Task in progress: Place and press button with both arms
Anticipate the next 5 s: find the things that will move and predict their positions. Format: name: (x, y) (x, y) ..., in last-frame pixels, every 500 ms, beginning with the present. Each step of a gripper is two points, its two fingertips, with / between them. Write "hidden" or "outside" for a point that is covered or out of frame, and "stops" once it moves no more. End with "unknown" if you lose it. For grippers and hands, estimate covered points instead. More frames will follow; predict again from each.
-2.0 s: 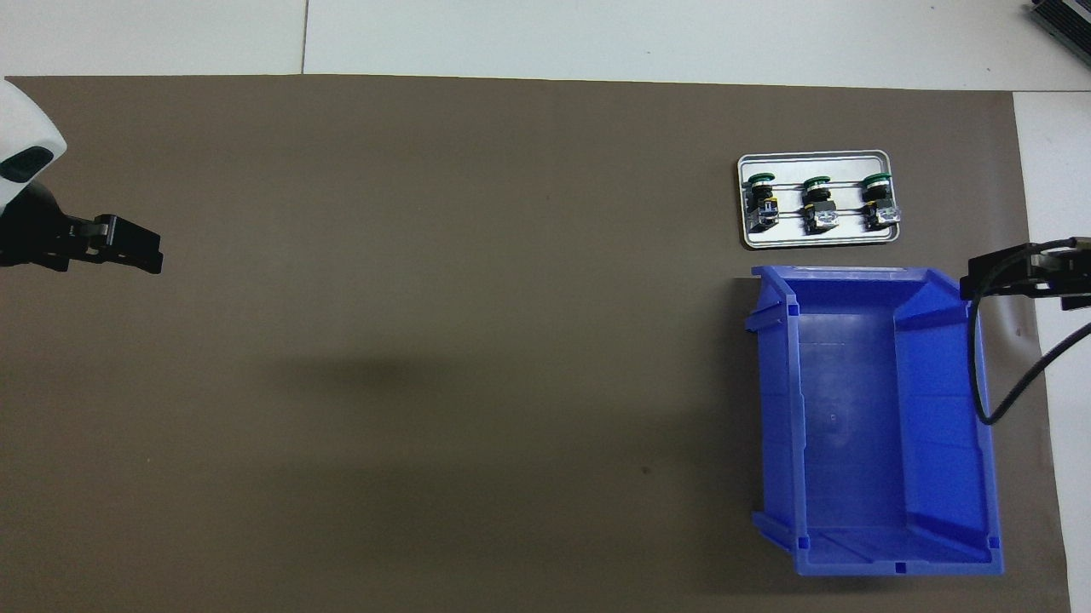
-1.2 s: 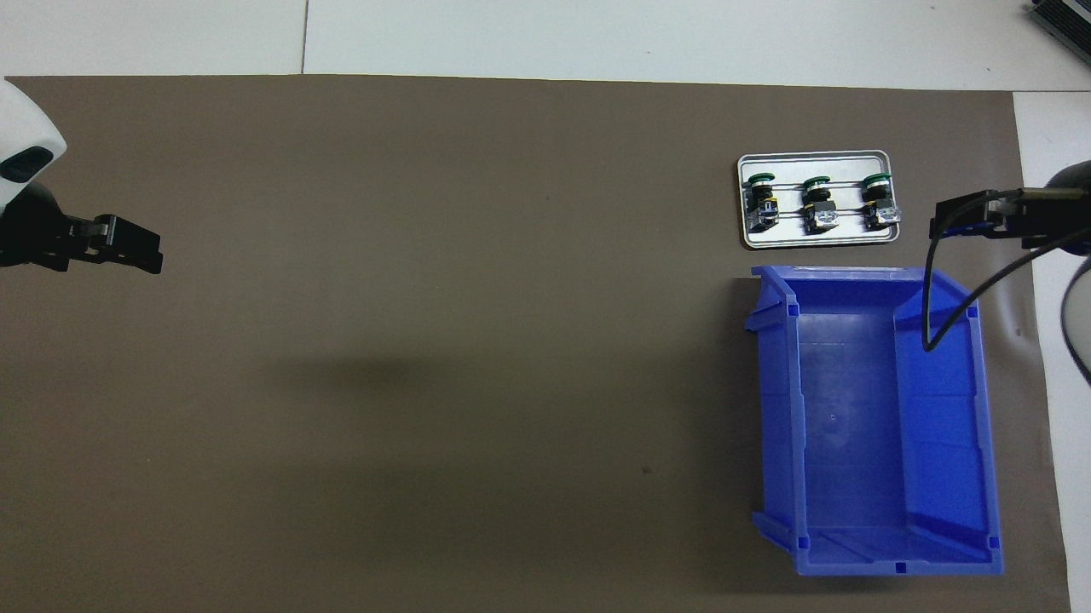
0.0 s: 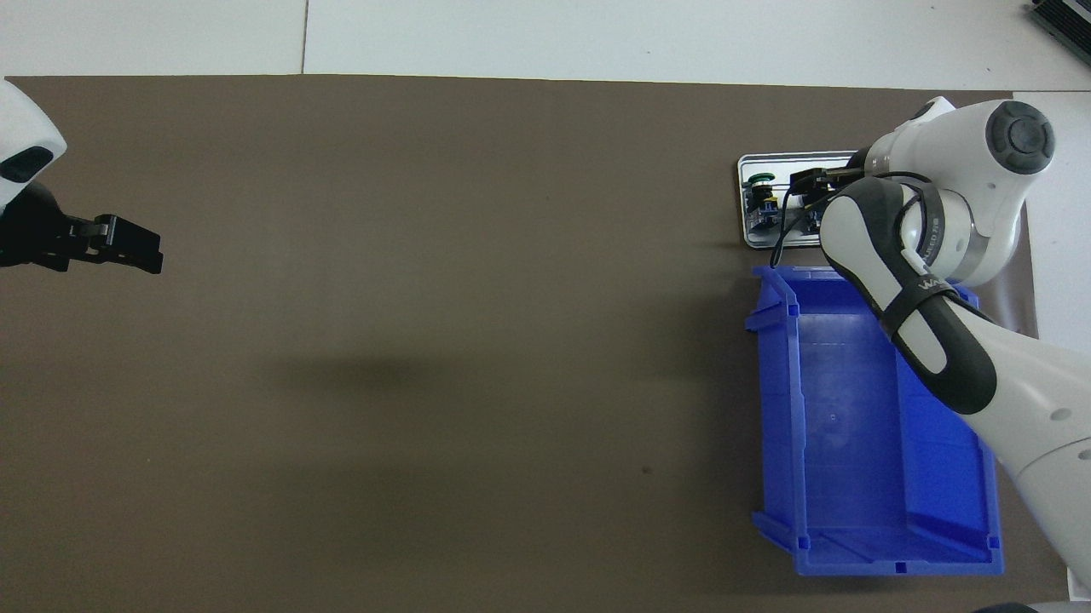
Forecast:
green push button: (818, 204) (818, 204) (823, 199) (825, 174) (815, 146) hidden hidden hidden (429, 337) (428, 339) hidden
robot's left gripper: (151, 262)/(62, 261) (151, 262)/(62, 261) (151, 262)/(62, 261) (151, 262)/(62, 261) (151, 262)/(62, 261) (155, 262)/(66, 260) (169, 262)/(79, 258) (186, 260)/(96, 253) (245, 259)/(168, 235) (283, 261)/(222, 220) (349, 272)/(307, 218)
robot's right gripper: (851, 188)/(795, 189) (846, 209)/(793, 211) (831, 206)/(807, 207) (849, 170)/(824, 166) (801, 161)/(779, 141) (652, 211)/(641, 182) (516, 299)/(514, 271) (443, 323)/(441, 295) (422, 352)/(420, 326) (416, 358)/(410, 309) (476, 337)/(455, 275)

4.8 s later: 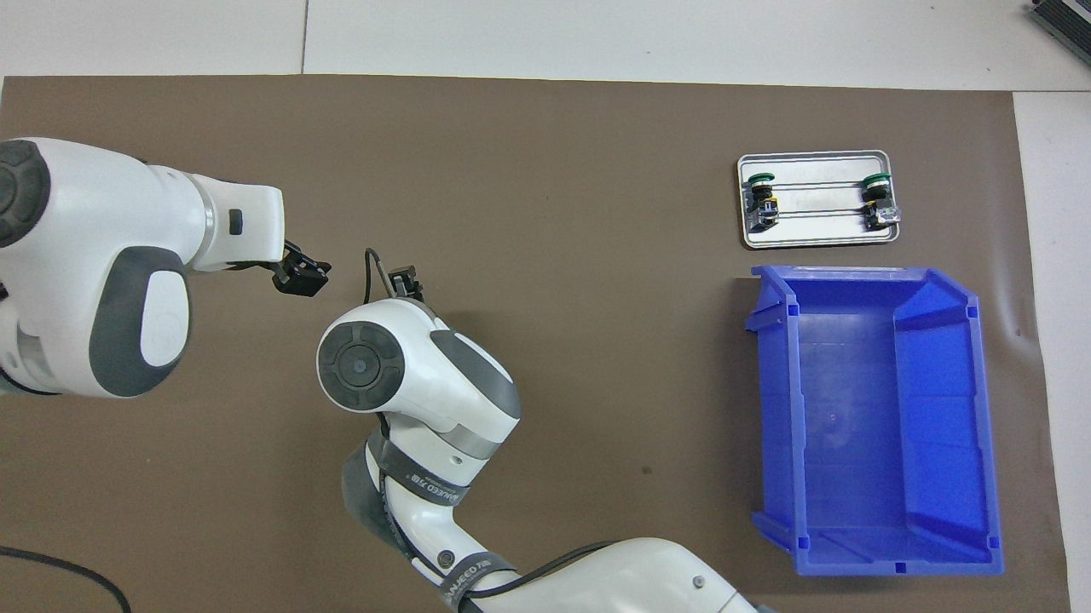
robot's left gripper: (320, 266)/(271, 215) (385, 294)/(352, 238) (439, 327)/(415, 272) (445, 343)/(424, 288) (449, 361)/(432, 305) (443, 373)/(429, 318) (447, 366)/(434, 316) (453, 367)/(441, 319) (449, 353)/(443, 329) (449, 346)/(443, 323) (422, 306)/(413, 283)
robot's right gripper: (430, 352)/(415, 291) (565, 312)/(532, 251) (740, 253)/(686, 205) (930, 269)/(855, 239) (1038, 290)/(947, 267) (1068, 306)/(969, 290) (1041, 306)/(943, 297) (1073, 311)/(972, 306) (1060, 312)/(961, 306) stops

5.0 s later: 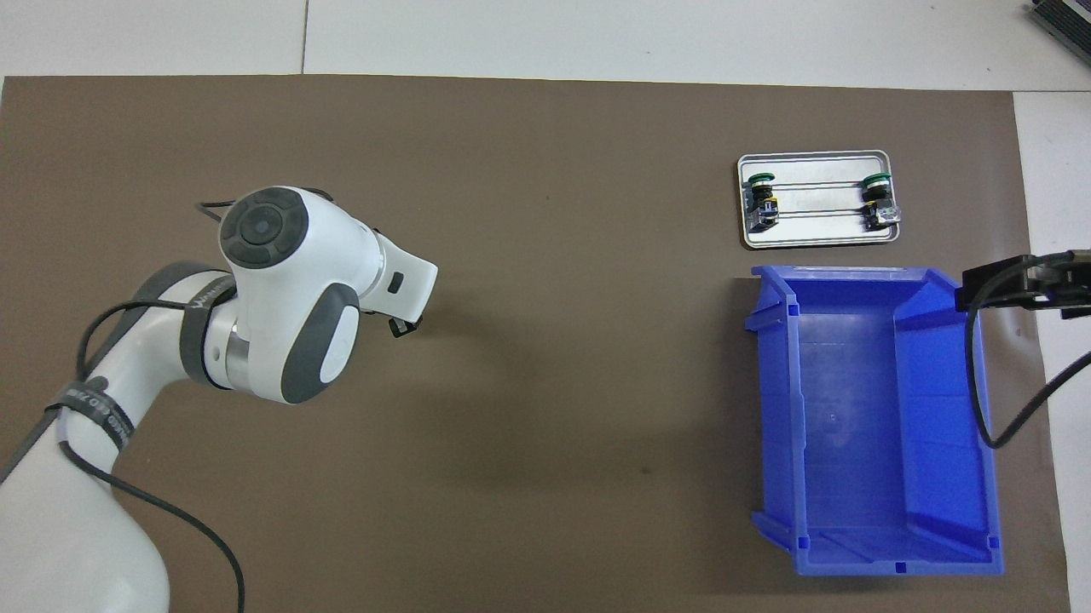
green push button: hidden (302, 255) (269, 273) (234, 292) (253, 329) (316, 333) (352, 310) (340, 277) (336, 255) (381, 288) (412, 334)
robot's left gripper: (421, 305)/(411, 282) (330, 269)/(319, 247) (223, 268)/(216, 246) (224, 298)/(218, 275) (266, 345)/(261, 323) (347, 332)/(342, 308) (374, 316)/(367, 293) (333, 294)/(324, 273) (350, 253)/(339, 233) (413, 309)/(405, 287) (419, 339)/(413, 315)

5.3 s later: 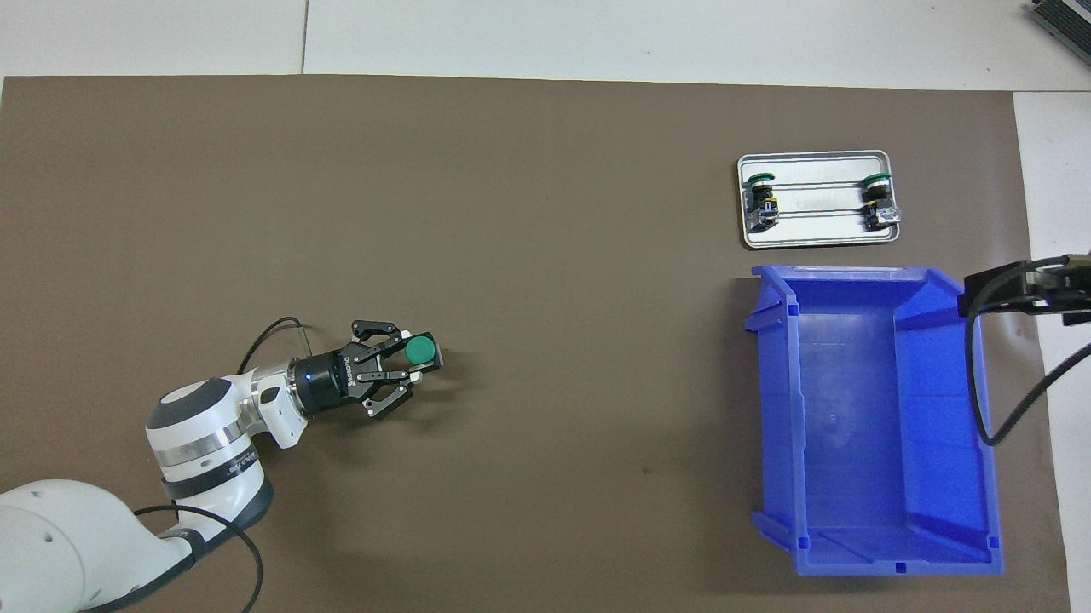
robot's left gripper: (434, 357)/(428, 333) (440, 370)/(435, 346) (440, 374)/(435, 349) (440, 374)/(435, 350) (439, 376)/(434, 348) (437, 382)/(430, 345) (435, 392)/(425, 340) (432, 395)/(422, 337) (397, 396)/(393, 337) (322, 357)/(329, 300) (235, 295)/(249, 245)

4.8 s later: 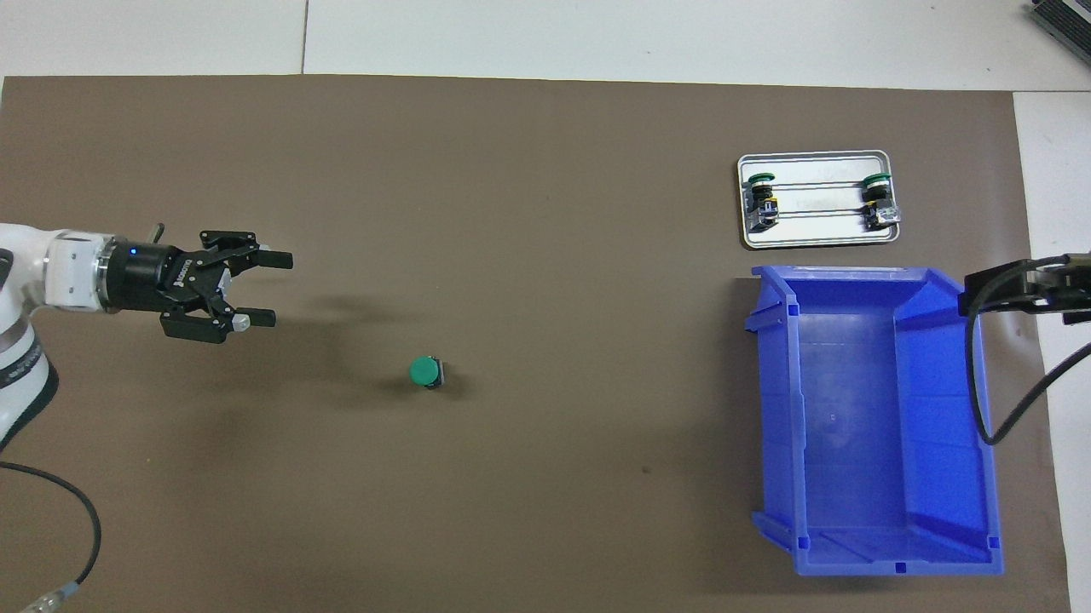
robot's left gripper: (277, 317)/(292, 263) (213, 271)/(213, 228) (371, 283)/(306, 256) (429, 315)/(389, 311) (431, 351)/(430, 351) (427, 363)/(427, 363) (430, 367)/(429, 367) (433, 368)/(433, 368) (431, 367)/(430, 367) (342, 313)/(338, 313) (123, 278)/(102, 277)
robot's right gripper: (1065, 313)/(967, 306) (1065, 313)/(967, 306) (1065, 313)/(968, 306) (1065, 313)/(968, 306) (1065, 313)/(968, 306) (1065, 313)/(968, 306) (1065, 313)/(968, 306) (1065, 313)/(968, 306) (1065, 313)/(968, 306) (1066, 313)/(968, 306) (954, 288)/(861, 287)

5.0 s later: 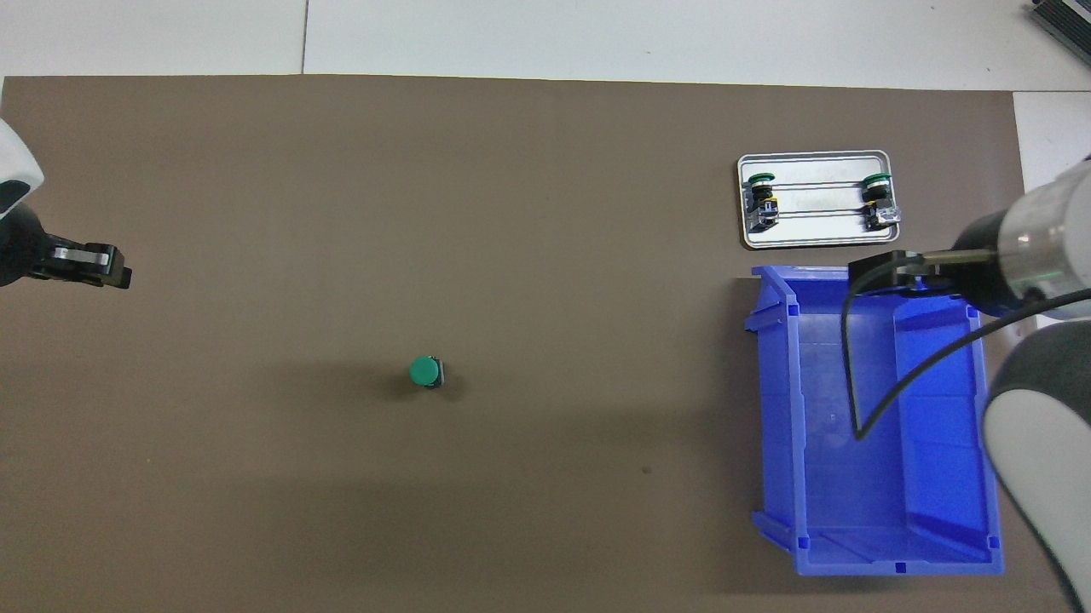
green push button: (426, 371) (426, 371) hidden hidden hidden hidden hidden hidden (864, 281) (861, 322) (848, 347)
robot's left gripper: (121, 277)/(99, 276) (119, 259)/(53, 249) (194, 280)/(110, 266) (201, 306)/(120, 295) (182, 311)/(102, 303) (173, 313)/(91, 305) (175, 306)/(88, 297) (157, 278)/(63, 265) (149, 276)/(55, 256) (159, 286)/(68, 268) (158, 287)/(67, 269)
robot's right gripper: (947, 287)/(854, 286) (633, 298)/(553, 296) (481, 332)/(410, 338) (457, 353)/(392, 365) (456, 367)/(398, 379) (440, 369)/(418, 374) (508, 291)/(482, 290) (731, 232)/(702, 232) (868, 288)/(840, 291) (863, 333)/(839, 336) (850, 351)/(827, 353)

